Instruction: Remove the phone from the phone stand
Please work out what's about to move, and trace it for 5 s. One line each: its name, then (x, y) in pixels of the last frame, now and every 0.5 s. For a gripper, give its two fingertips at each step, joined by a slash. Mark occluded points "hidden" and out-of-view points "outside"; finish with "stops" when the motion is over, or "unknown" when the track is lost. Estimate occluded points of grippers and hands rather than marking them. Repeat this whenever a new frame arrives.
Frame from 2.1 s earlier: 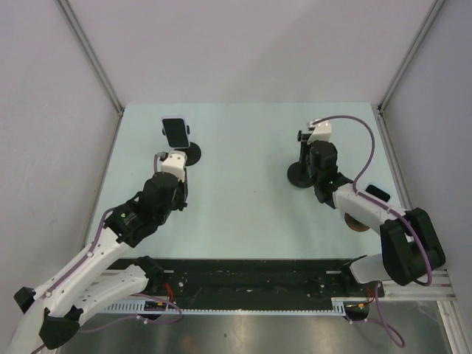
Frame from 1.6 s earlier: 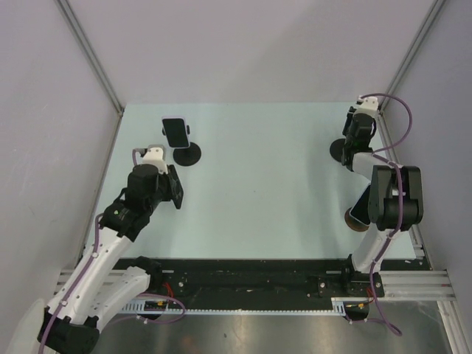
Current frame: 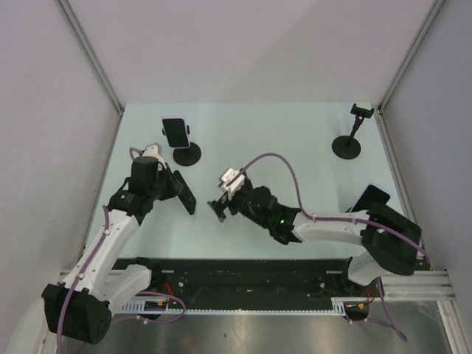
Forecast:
black phone: (184, 192) (195, 193) (200, 192) (207, 193) (235, 174) (274, 146) (285, 150) (289, 152) stops
robot's left gripper: (178, 186)/(180, 185) (188, 190)/(190, 189) (193, 190)/(195, 189) (185, 182)/(204, 178) (162, 170)/(187, 171) (164, 170)/(189, 173) (167, 170)/(191, 174) stops
robot's right gripper: (209, 201)/(227, 180) (187, 219)/(204, 199) (198, 204)/(205, 197) (211, 200)/(212, 199) (236, 175)/(238, 174) (276, 150)/(278, 150) (286, 152)/(289, 153) (286, 151)/(304, 156) (278, 151)/(299, 153) (280, 156)/(298, 155) (278, 158)/(298, 155)

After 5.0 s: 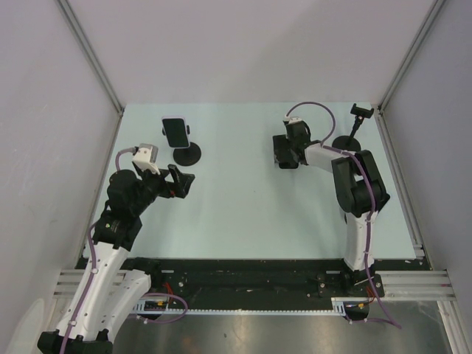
phone in lavender case: (176, 132) (176, 132) (176, 132) (176, 132) (178, 133) (181, 135) (218, 162) (242, 193) (245, 203) (244, 204) (240, 204)
black clamp phone stand: (183, 146) (183, 146) (183, 146) (183, 146) (185, 146) (187, 147) (226, 172) (248, 203) (252, 212) stops
robot's left gripper: (169, 171)/(193, 175) (168, 171)/(192, 174) (156, 156)/(182, 154) (158, 128)/(185, 126) (162, 120)/(188, 120) (170, 122)/(191, 124) (207, 142)/(228, 150) (240, 176)/(257, 191) (238, 181)/(255, 196) (239, 182)/(255, 197) (236, 181)/(251, 197)
robot's right gripper: (278, 158)/(298, 156) (274, 133)/(297, 130) (260, 155)/(286, 149) (262, 190)/(285, 181) (263, 189)/(286, 180) (262, 190)/(285, 181) (259, 193)/(280, 181) (250, 205)/(265, 188) (245, 215)/(253, 203) (248, 207)/(253, 201) (249, 205)/(250, 203)

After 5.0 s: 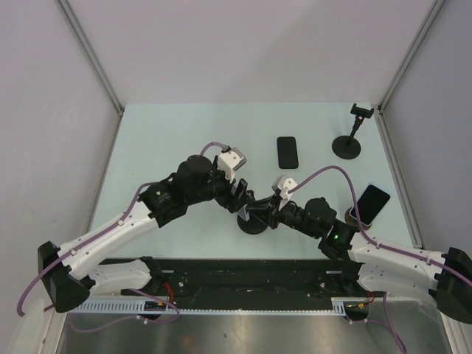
phone in lavender case: (240, 204) (237, 205) (237, 207) (238, 199) (224, 176) (236, 182) (250, 171) (265, 147) (281, 129) (270, 150) (265, 154)
robot's left gripper: (236, 182)/(251, 197) (232, 186)/(244, 204) (236, 189)/(247, 208) (240, 184)/(250, 202) (203, 151)/(223, 158) (222, 159)/(239, 166) (227, 161)/(243, 168) (205, 141)/(230, 150) (167, 141)/(198, 145) (150, 140)/(182, 140) (146, 141)/(177, 139)
robot's right gripper: (249, 205)/(250, 203) (249, 204)/(250, 202) (248, 201)/(250, 199) (246, 203)/(255, 193) (249, 204)/(266, 185) (243, 206)/(257, 185) (244, 191)/(246, 189) (252, 180)/(253, 178) (281, 148)/(283, 148) (269, 163)/(270, 164) (264, 166)/(265, 167)

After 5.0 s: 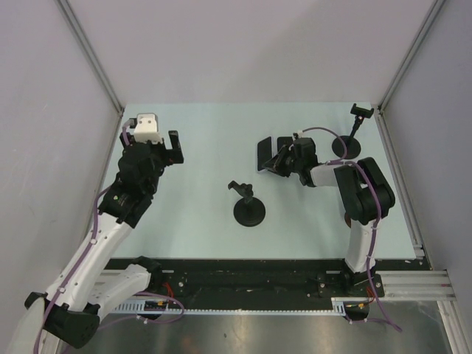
black clamp phone stand: (247, 205) (247, 205) (247, 205) (247, 205) (247, 205) (247, 205) (247, 205) (247, 205) (248, 205) (252, 206) (259, 203)
robot's left gripper: (146, 141)/(176, 139) (149, 141)/(179, 140) (150, 141)/(180, 140) (152, 141)/(181, 140) (153, 140)/(182, 140) (154, 140)/(184, 140) stops
robot's right gripper: (264, 165)/(265, 166) (263, 165)/(273, 170) (258, 164)/(278, 165) (261, 176)/(274, 175) (261, 175)/(270, 175) (262, 170)/(271, 169) (255, 146)/(276, 141) (238, 188)/(263, 176) (237, 198)/(262, 187) (248, 197)/(271, 186) (261, 196)/(272, 191)

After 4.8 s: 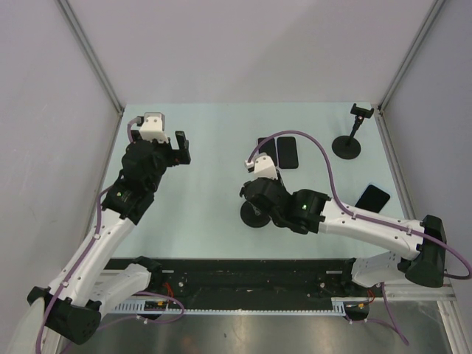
black clamp phone stand: (256, 206) (263, 200) (271, 194) (303, 161) (326, 135) (322, 136) (323, 139) stops
robot's right gripper: (258, 196)/(272, 190) (265, 196)/(275, 192) (285, 185)/(286, 185) (330, 149)/(330, 149) (345, 134)/(346, 134) (341, 130)/(341, 131) (347, 131)/(348, 131) (339, 127)/(347, 129) (332, 117)/(360, 124) (367, 149)/(397, 163) (369, 177)/(395, 194)

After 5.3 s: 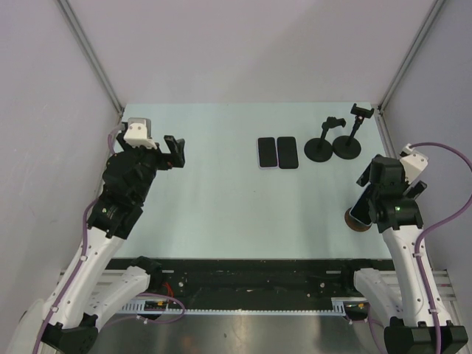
phone in light blue case: (369, 204) (369, 204) (369, 204) (368, 201) (349, 186) (316, 185) (307, 188) (305, 189) (284, 179) (260, 167) (246, 159)
robot's left gripper: (152, 138)/(182, 139) (153, 139)/(183, 140) (154, 139)/(183, 140) (166, 139)/(194, 144) (221, 157)/(243, 172) (267, 186)/(284, 207) (283, 193)/(297, 212) (290, 201)/(295, 208) (290, 203)/(291, 203) (256, 185)/(257, 185) (242, 168)/(243, 168)
robot's right gripper: (374, 178)/(400, 195) (367, 185)/(394, 201) (367, 188)/(388, 201) (366, 188)/(388, 199) (347, 174)/(369, 181) (315, 174)/(335, 177) (307, 178)/(325, 179) (304, 179)/(322, 180) (301, 180)/(321, 181) (303, 179)/(326, 181) (304, 181)/(328, 181)

